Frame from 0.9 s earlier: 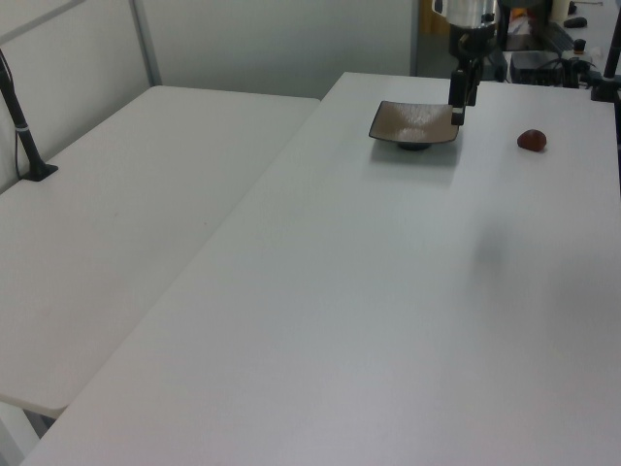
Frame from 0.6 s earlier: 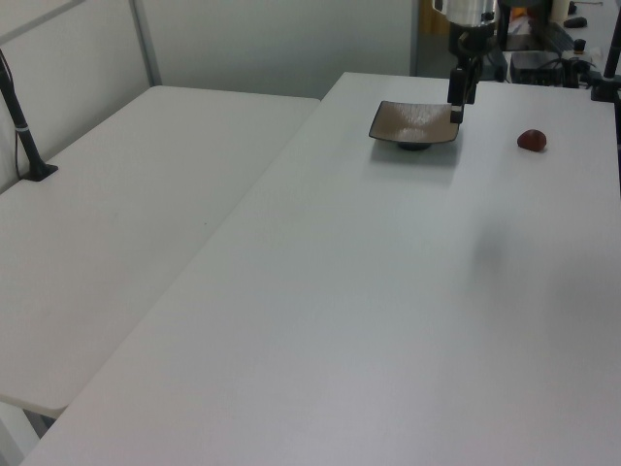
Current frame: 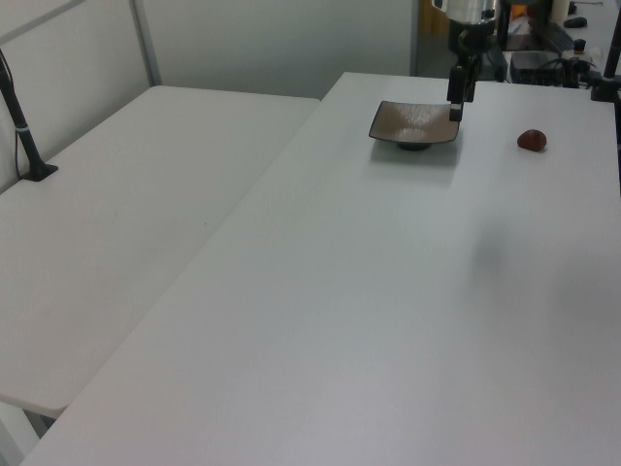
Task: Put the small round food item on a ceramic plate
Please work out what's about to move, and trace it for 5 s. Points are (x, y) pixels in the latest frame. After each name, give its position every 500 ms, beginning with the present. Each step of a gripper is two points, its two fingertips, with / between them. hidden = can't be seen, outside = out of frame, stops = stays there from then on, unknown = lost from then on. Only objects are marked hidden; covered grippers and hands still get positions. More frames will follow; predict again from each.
gripper: (468, 105)/(457, 124) (468, 102)/(457, 121) (469, 100)/(458, 118) (471, 95)/(459, 114) (480, 77)/(471, 97) (504, 70)/(501, 92) (513, 84)/(508, 105) (531, 101)/(522, 121) (537, 112)/(527, 132) (538, 131)/(529, 151) (537, 142)/(535, 147)

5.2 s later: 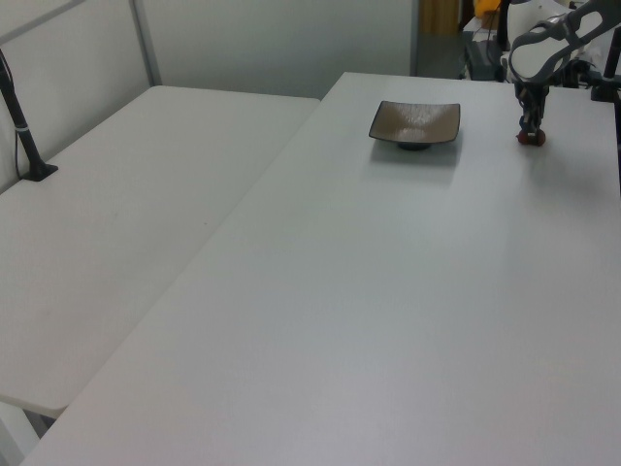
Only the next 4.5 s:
small reddish-brown food item: (531, 137) (498, 115) (459, 100) (435, 106) (426, 123) (421, 127) stops
gripper: (535, 141)/(534, 144) (502, 121)/(501, 123) (462, 103)/(459, 106) (436, 113)/(430, 115) (437, 117)/(414, 125) (440, 112)/(414, 121) (458, 88)/(434, 98) (484, 97)/(464, 111) (487, 110)/(471, 128) (477, 113)/(464, 133)

